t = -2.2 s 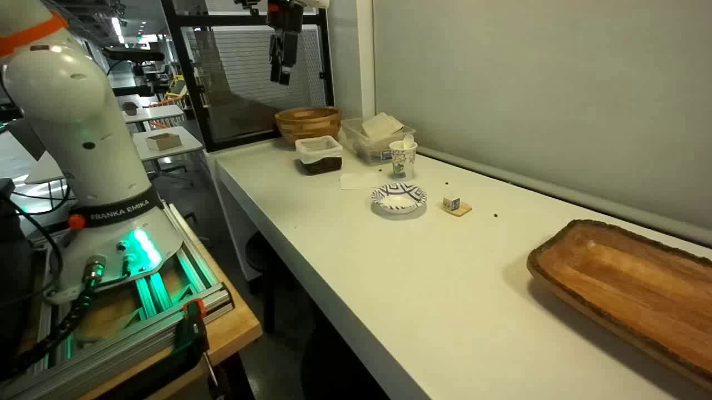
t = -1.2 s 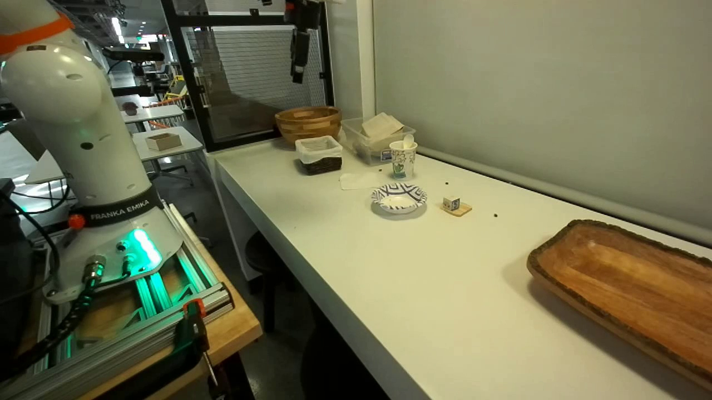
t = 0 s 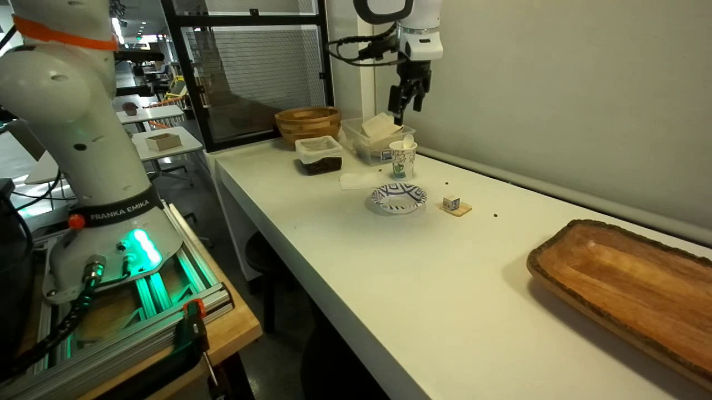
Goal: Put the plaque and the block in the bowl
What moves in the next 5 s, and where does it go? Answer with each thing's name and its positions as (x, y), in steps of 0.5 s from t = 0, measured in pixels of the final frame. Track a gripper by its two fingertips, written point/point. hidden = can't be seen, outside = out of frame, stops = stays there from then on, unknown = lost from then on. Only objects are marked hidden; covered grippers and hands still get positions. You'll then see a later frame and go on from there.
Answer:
gripper: (398, 125)/(416, 112) (421, 141)/(441, 126) (435, 148)/(455, 132) (442, 175)/(461, 161) (438, 193)/(459, 180) (441, 199)/(463, 187) (439, 203)/(460, 192) (437, 212)/(459, 201) (443, 213)/(463, 201) (449, 211)/(468, 199) (449, 215)/(467, 203)

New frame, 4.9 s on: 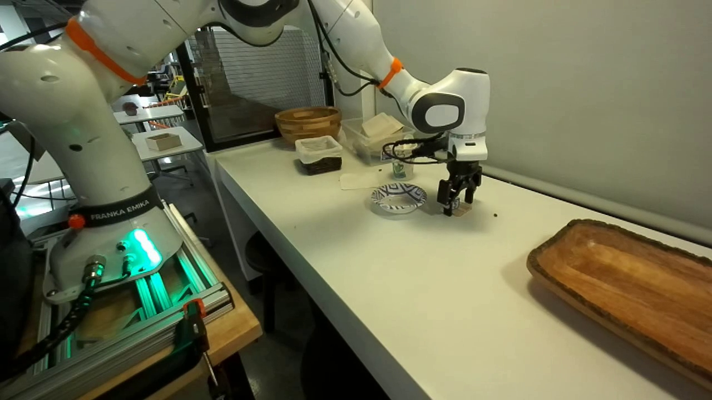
small letter block: (451, 202) (454, 202) (455, 197) (447, 176) (433, 160) (428, 147) (425, 112) (399, 83) (391, 86) (389, 87) (380, 89)
flat wooden plaque: (454, 208) (456, 206) (457, 201) (450, 181) (436, 165) (430, 151) (426, 116) (399, 88) (391, 91) (389, 93) (380, 95)
gripper: (449, 215)/(467, 203) (451, 213)/(465, 205) (452, 206)/(465, 198) (451, 189)/(464, 180) (428, 168)/(440, 159) (427, 165)/(438, 157) (429, 116)/(437, 108) (401, 89)/(402, 86) (393, 91)/(389, 91) (395, 91)/(391, 91) (393, 85)/(385, 84)

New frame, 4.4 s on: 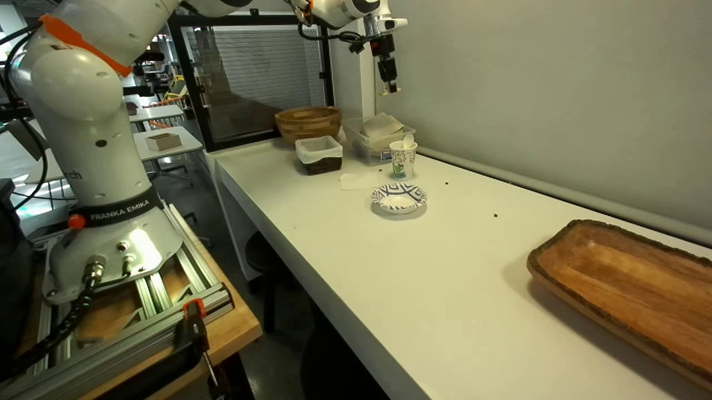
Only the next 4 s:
small letter block: (390, 87) (382, 89) (373, 91) (368, 101) (365, 116) (363, 130) stops
flat wooden plaque: (390, 92) (382, 95) (373, 97) (370, 104) (370, 115) (370, 126) stops
gripper: (395, 91)/(391, 91) (394, 86)/(388, 85) (383, 91)/(373, 91) (374, 100)/(361, 102) (374, 105)/(360, 107) (375, 102)/(356, 106) (375, 96)/(355, 100) (363, 84)/(342, 85) (369, 82)/(349, 84)

